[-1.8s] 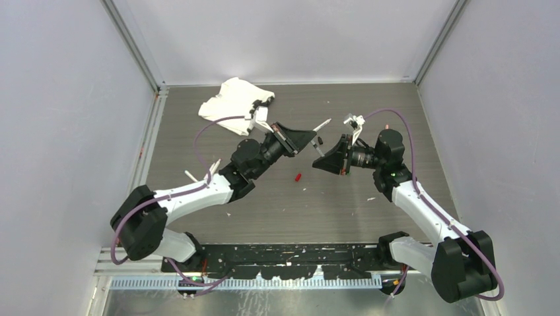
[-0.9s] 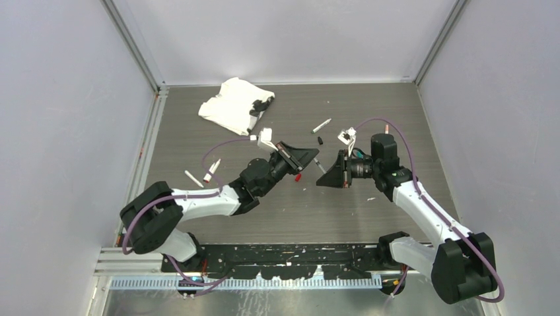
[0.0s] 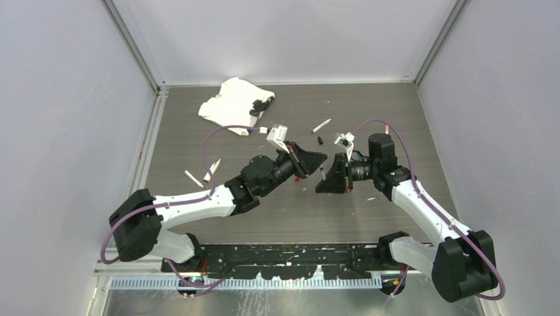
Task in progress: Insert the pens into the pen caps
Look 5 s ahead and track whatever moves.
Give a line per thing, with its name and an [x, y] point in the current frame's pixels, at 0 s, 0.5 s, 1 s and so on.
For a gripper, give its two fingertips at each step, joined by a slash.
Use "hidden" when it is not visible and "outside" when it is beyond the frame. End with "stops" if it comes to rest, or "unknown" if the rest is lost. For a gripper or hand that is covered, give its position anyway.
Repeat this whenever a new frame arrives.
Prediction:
thin grey pen: [324, 176] [324, 162] [332, 144] [340, 135] stops
robot's left gripper: [325, 157]/[327, 158] [319, 175]/[329, 181] [283, 157]/[302, 175] [267, 158]/[285, 179] [259, 155]/[277, 177] [260, 156]/[277, 177] [260, 156]/[277, 178] [260, 156]/[278, 178] [260, 157]/[277, 179] [256, 155]/[274, 176] [255, 155]/[273, 176]
robot's right gripper: [316, 188]/[316, 186] [316, 176]/[316, 175] [324, 165]/[325, 163] [338, 140]/[340, 140] [339, 140]/[341, 141] [344, 139]/[347, 140] [341, 138]/[348, 140] [348, 125]/[357, 125] [347, 135]/[360, 125] [342, 140]/[353, 132] [323, 123]/[337, 119]

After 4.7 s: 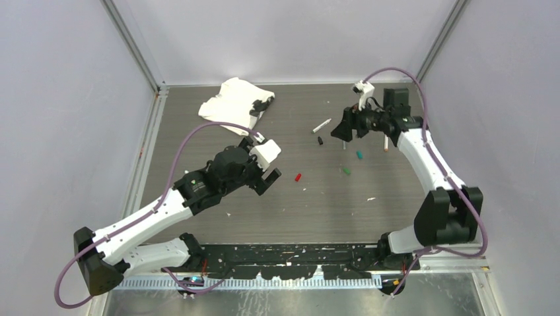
white marker pen: [321, 126] [321, 126] [321, 126] [321, 126] [318, 126] [314, 126] [309, 126] [309, 132] [317, 146] [321, 155] [319, 157]
robot's left gripper: [256, 155]/[274, 176] [255, 154]/[273, 175] [255, 154]/[273, 175] [255, 154]/[273, 175] [255, 154]/[273, 175] [255, 153]/[273, 175] [255, 154]/[272, 176] [258, 155]/[276, 176] [286, 159]/[298, 166] [303, 149]/[311, 153] [310, 142]/[313, 144]
robot's right gripper: [332, 133]/[343, 126] [321, 118]/[336, 118] [325, 122]/[335, 123] [321, 122]/[331, 124] [320, 126]/[324, 127] [317, 127]/[320, 127] [308, 134]/[311, 134] [315, 125]/[317, 125] [322, 150]/[323, 148] [317, 157]/[318, 154] [316, 158]/[316, 156]

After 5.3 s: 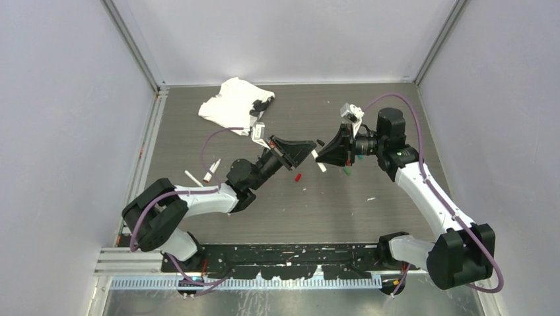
white marker pen: [318, 159] [316, 156] [315, 154] [320, 148] [327, 141] [347, 144] [363, 151] [356, 162] [348, 165] [352, 149] [359, 133]
robot's left gripper: [314, 142]/[315, 143] [313, 140]/[314, 141] [307, 136]/[308, 136] [305, 132]/[307, 133] [285, 146]/[295, 148] [290, 155]/[305, 163] [305, 171]/[315, 175] [287, 175]/[299, 178] [279, 172]/[291, 175] [284, 178]/[296, 181] [310, 163]/[323, 166]
robot's right gripper: [315, 159]/[316, 156] [315, 158]/[315, 154] [308, 157]/[310, 149] [305, 154]/[305, 152] [321, 146]/[322, 144] [349, 137]/[351, 135] [361, 158]/[363, 156] [350, 171]/[352, 169] [347, 172]/[349, 170] [333, 178]/[335, 177] [356, 136]/[359, 135]

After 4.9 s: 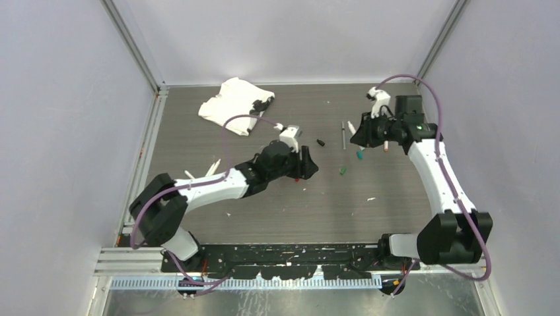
white marker pen: [356, 135] [367, 131] [374, 130] [374, 130] [374, 130] [373, 131] [371, 132] [371, 132] [367, 134] [356, 141] [332, 158]
robot's left gripper: [305, 165]/[318, 168] [335, 167]/[350, 176] [341, 167]/[348, 172] [341, 167]/[346, 171] [342, 169]/[343, 170] [308, 185]/[310, 187] [301, 190]/[305, 193] [302, 191]/[306, 194] [302, 191]/[303, 192] [295, 175]/[297, 176] [282, 155]/[283, 155]
robot's right gripper: [351, 141]/[354, 140] [370, 135]/[372, 135] [370, 134]/[372, 134] [369, 134]/[372, 134] [369, 134]/[372, 134] [367, 135]/[370, 135] [366, 136]/[368, 136] [365, 136]/[368, 136] [364, 136]/[367, 136] [350, 146]/[352, 145] [327, 163]/[327, 160]

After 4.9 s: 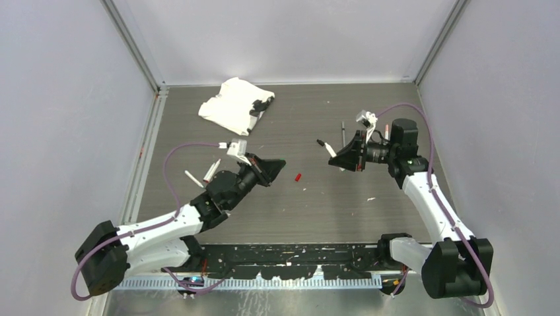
white marker pen: [334, 157] [324, 157] [322, 159] [321, 161] [320, 161] [320, 161] [320, 161] [320, 161] [320, 161] [321, 164] [322, 166]
green pen cap: hidden [297, 143] [299, 139] [300, 136] [303, 138] [304, 139] [308, 142] [309, 144] [310, 146] [311, 151] [313, 155]
robot's left gripper: [282, 159]/[283, 160] [296, 139]/[296, 139] [295, 132]/[295, 132] [297, 133]/[297, 133] [301, 135]/[301, 135] [303, 137]/[303, 136] [305, 139]/[306, 139] [306, 140]/[307, 140] [308, 144]/[309, 144] [310, 149]/[311, 148] [311, 152]/[312, 152]
robot's right gripper: [329, 161]/[330, 159] [319, 162]/[319, 160] [316, 163]/[317, 161] [315, 167]/[315, 165] [315, 167]/[315, 165] [315, 167]/[315, 165] [315, 167]/[315, 165] [315, 167]/[316, 165] [316, 167]/[316, 165] [316, 170]/[317, 168] [318, 172]/[318, 170]

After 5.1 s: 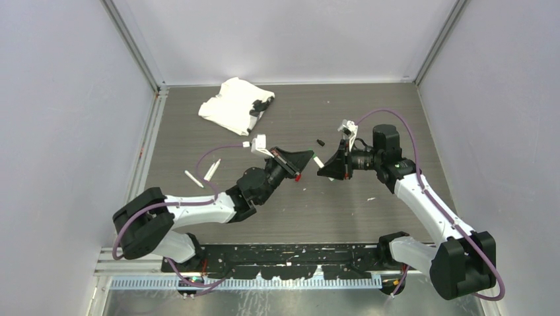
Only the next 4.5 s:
robot's left gripper: [311, 152]/[312, 152] [310, 155]/[315, 155] [288, 159]/[299, 162] [296, 146]/[306, 150] [308, 141]/[312, 142] [311, 142]/[314, 143] [313, 143]/[315, 143] [314, 140]/[315, 141] [315, 149]/[316, 150] [327, 154]/[328, 155]

